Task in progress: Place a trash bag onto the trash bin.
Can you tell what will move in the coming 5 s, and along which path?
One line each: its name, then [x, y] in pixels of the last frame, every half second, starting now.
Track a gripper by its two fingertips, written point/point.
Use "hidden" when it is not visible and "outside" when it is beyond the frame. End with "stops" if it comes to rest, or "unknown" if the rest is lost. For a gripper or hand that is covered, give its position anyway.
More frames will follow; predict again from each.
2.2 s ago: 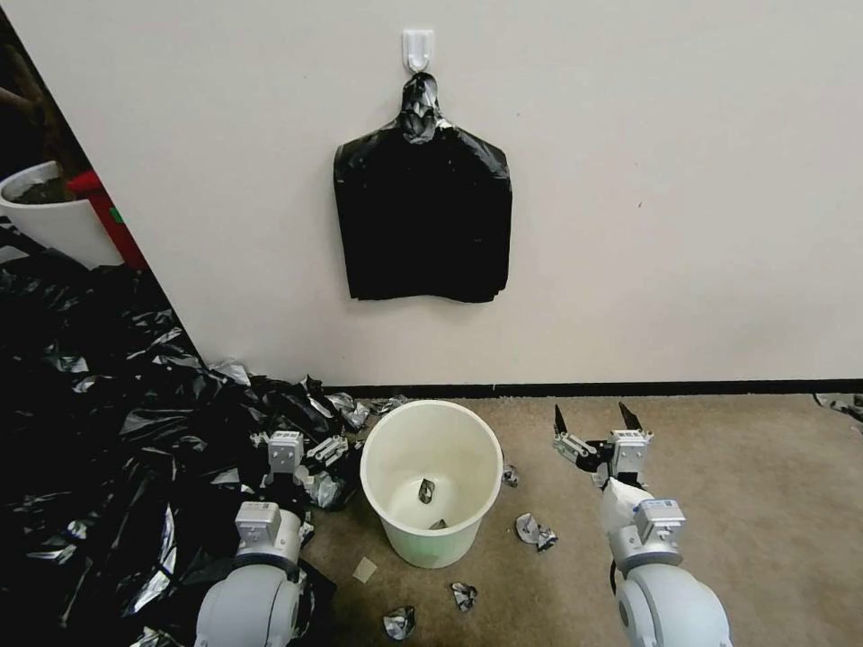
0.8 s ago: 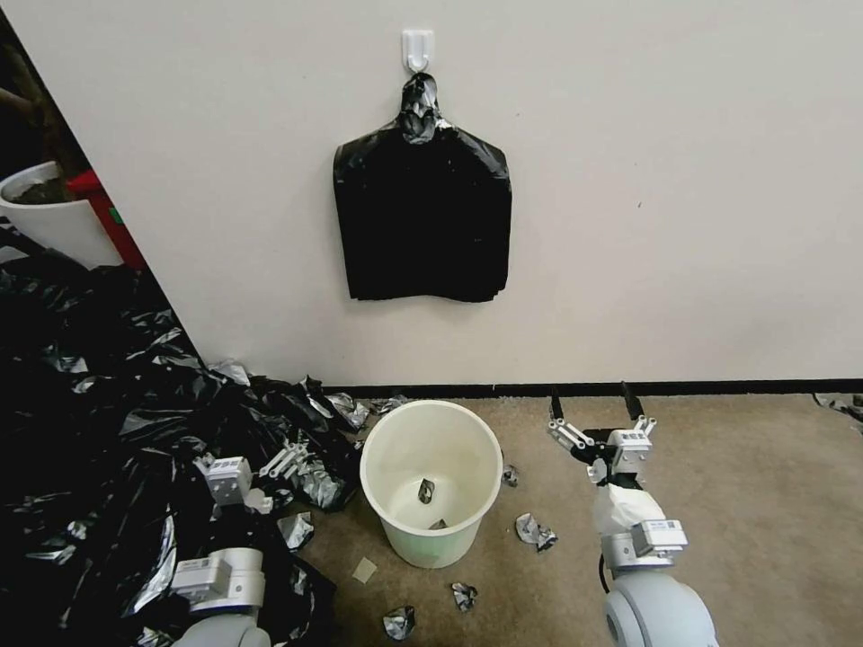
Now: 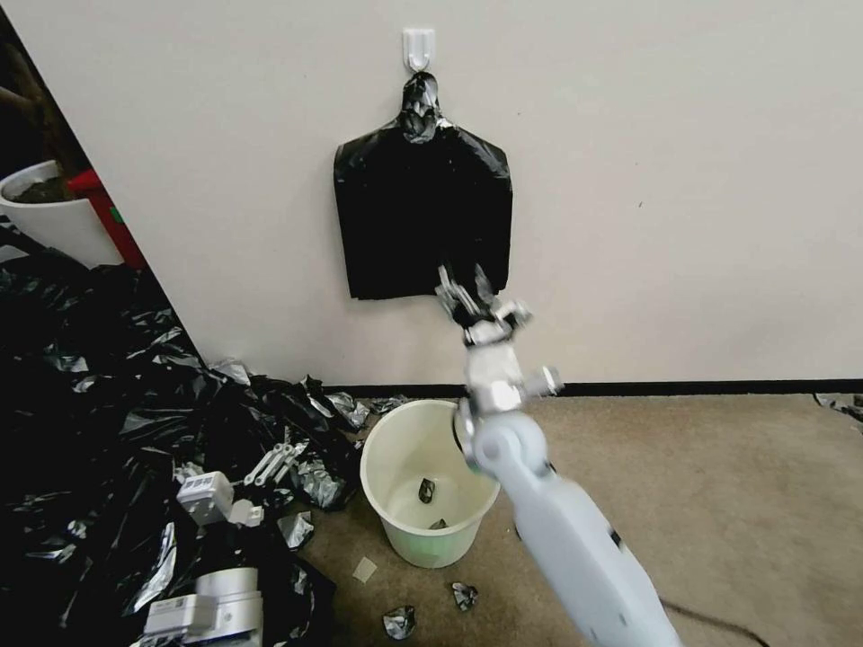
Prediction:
robot's left gripper: [210, 422]/[283, 406] [188, 427]/[269, 414] [174, 429]/[259, 416] [180, 433]/[262, 420] [181, 436]/[262, 423] [182, 441]/[263, 428] [183, 448]/[263, 435] [180, 448]/[259, 434] [190, 388]/[268, 381] [255, 214]/[324, 244] [332, 199]/[379, 251]
robot's right gripper: [483, 274]/[447, 259] [436, 183]/[404, 158] [418, 136]/[383, 107] [422, 118]/[397, 94] [424, 107]/[416, 100] [421, 99]/[421, 99] [388, 156]/[388, 156] [385, 285]/[385, 285] [381, 328]/[381, 328] [374, 285]/[374, 285] [363, 278]/[363, 278]

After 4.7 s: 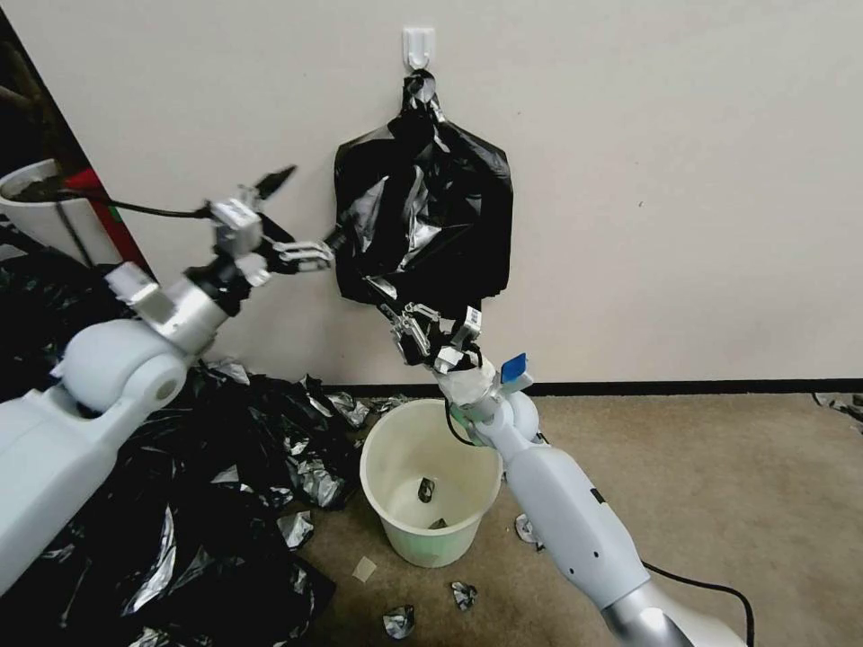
black plastic trash bag: [419, 216] [420, 214] [420, 213] [421, 212] [422, 212] [422, 212] [422, 212] [421, 211] [421, 210] [416, 223] [416, 283]
robot's left gripper: [282, 170]/[346, 212] [336, 183]/[382, 235] [360, 198]/[382, 224] [377, 209]/[378, 209] [380, 208]/[380, 208] [381, 206]/[381, 206] [384, 204]/[384, 204] [383, 198]/[383, 198] [378, 198]/[378, 198] [356, 212]/[357, 212] [353, 266]/[353, 266]
robot's right gripper: [369, 284]/[369, 284] [360, 277]/[359, 277] [368, 271]/[368, 271] [399, 266]/[394, 269] [502, 227]/[460, 228] [495, 216]/[430, 228] [478, 214]/[414, 238] [469, 207]/[423, 222] [450, 215]/[439, 219] [450, 251]/[450, 251] [467, 304]/[466, 304]

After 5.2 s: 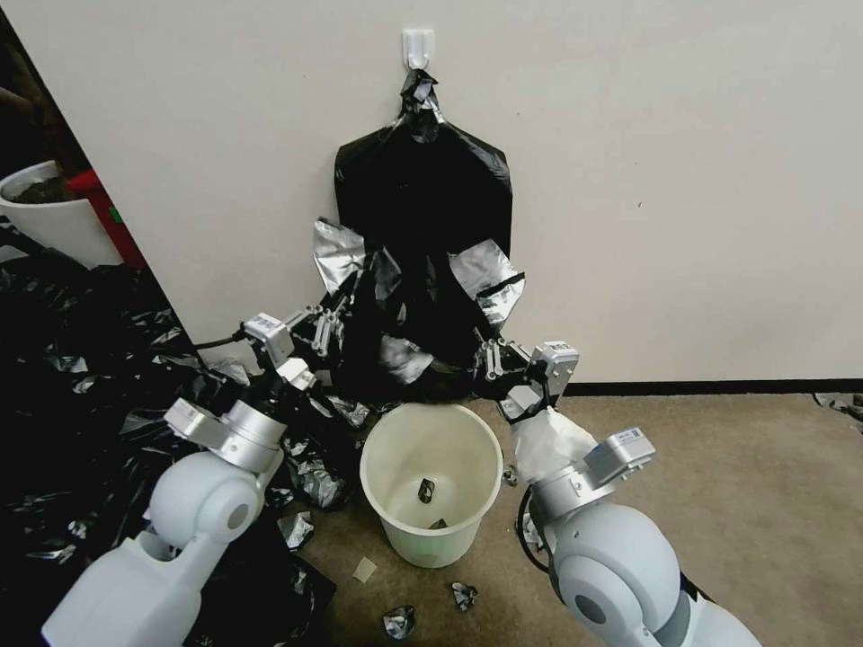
black plastic trash bag: [417, 318] [423, 362] [429, 405] [434, 440] [438, 461] [430, 476] [420, 491] [430, 506] [434, 514] [435, 520] [436, 522]
robot's left gripper: [357, 277]/[357, 277] [375, 314]/[375, 314] [388, 368]/[388, 368] [401, 424]/[401, 424] [385, 439]/[385, 439] [371, 473]/[371, 473] [356, 495]/[356, 495] [357, 504]/[357, 504] [361, 506]/[362, 506] [335, 522]/[367, 530] [328, 521]/[389, 537]
robot's right gripper: [472, 310]/[472, 310] [487, 337]/[486, 337] [485, 394]/[485, 394] [489, 432]/[489, 432] [499, 461]/[499, 461] [505, 499]/[505, 499] [501, 523]/[501, 523] [505, 511]/[505, 511] [508, 509]/[500, 511] [529, 540]/[485, 553] [557, 497]/[494, 511]

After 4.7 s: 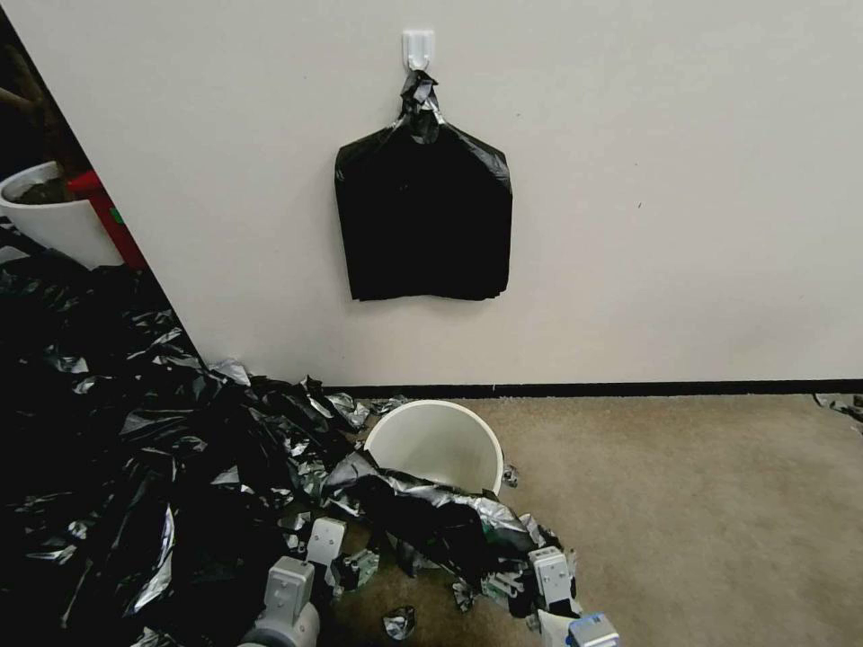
black plastic trash bag: [436, 523] [436, 521] [436, 520] [436, 519] [434, 519] [387, 493] [399, 479] [409, 468] stops
white plastic trash bin: [431, 481] [431, 481] [431, 481] [431, 481] [430, 480] [426, 468] [441, 462] [453, 458] stops
robot's left gripper: [330, 523]/[375, 534] [331, 508]/[395, 524] [286, 446]/[359, 455] [220, 402]/[299, 396] [219, 416]/[297, 406] [213, 425]/[291, 411] [212, 424]/[290, 411] [173, 418]/[250, 400] [152, 416]/[230, 396] [212, 409]/[277, 393] [311, 417]/[361, 408]
robot's right gripper: [537, 532]/[482, 548] [528, 470]/[466, 494] [499, 394]/[448, 410] [468, 395]/[436, 419] [456, 406]/[443, 415] [481, 423]/[477, 424] [502, 415]/[494, 417] [477, 385]/[438, 397] [425, 428]/[372, 446] [421, 425]/[397, 434] [425, 422]/[425, 422]

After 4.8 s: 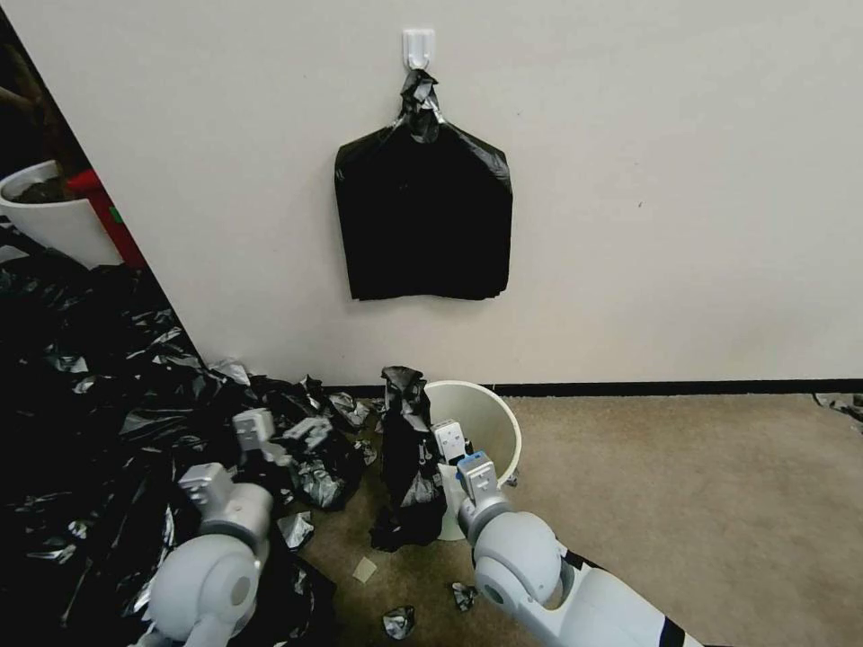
black plastic trash bag: [410, 464] [411, 462] [410, 460] [406, 455] [416, 420] [406, 399] [390, 398] [384, 401] [383, 401] [383, 400] [381, 394]
white plastic trash bin: [453, 458] [453, 458] [451, 461] [442, 472] [426, 455] [407, 417] [392, 397] [386, 393] stops
robot's left gripper: [271, 409]/[326, 398] [351, 423]/[399, 417] [378, 446]/[413, 443] [381, 455]/[389, 454] [359, 431]/[362, 431] [342, 385]/[345, 385] [320, 366]/[323, 365] [321, 367]/[324, 366] [317, 369]/[320, 368] [314, 368]/[317, 368] [307, 367]/[310, 365]
robot's right gripper: [424, 423]/[417, 425] [429, 419]/[429, 419] [431, 417]/[431, 417] [436, 408]/[435, 408] [466, 386]/[466, 386] [487, 411]/[486, 411] [441, 467]/[435, 466] [467, 460]/[430, 476] [477, 418]/[424, 464] [436, 437]/[391, 508] [408, 458]/[390, 495]

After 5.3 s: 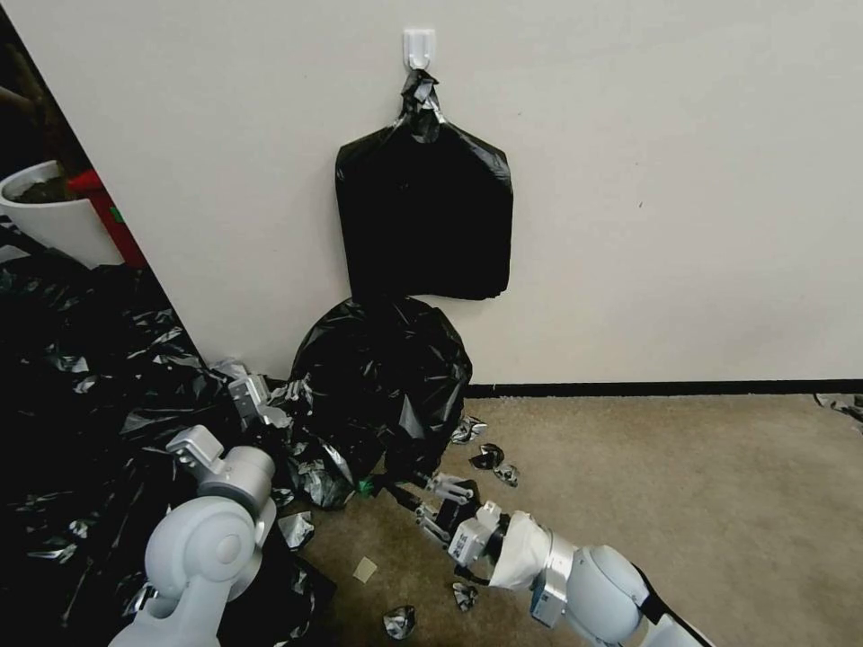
black plastic trash bag: [380, 390] [390, 400] [395, 400] [386, 391] [398, 403] [413, 418] [421, 423] [429, 427] [433, 429] [441, 439] [450, 448]
white plastic trash bin: [383, 385] [394, 390] [398, 398] [387, 391] [400, 404] [414, 419] [423, 424] [430, 429] [434, 431] [442, 441] [452, 449]
robot's left gripper: [309, 366]/[312, 365] [323, 372]/[326, 370] [327, 382]/[330, 381] [319, 373]/[322, 371] [325, 385]/[328, 384] [345, 395]/[348, 395] [352, 392]/[356, 392] [359, 392]/[363, 393] [363, 396]/[367, 397] [369, 401]/[372, 401] [379, 405]/[383, 405]
robot's right gripper: [392, 469]/[385, 485] [365, 502]/[365, 502] [402, 488]/[402, 488] [416, 510]/[414, 525] [404, 435]/[396, 457] [402, 393]/[401, 393] [417, 421]/[417, 421] [437, 413]/[437, 413] [452, 408]/[452, 408] [419, 420]/[419, 420] [437, 416]/[437, 416]

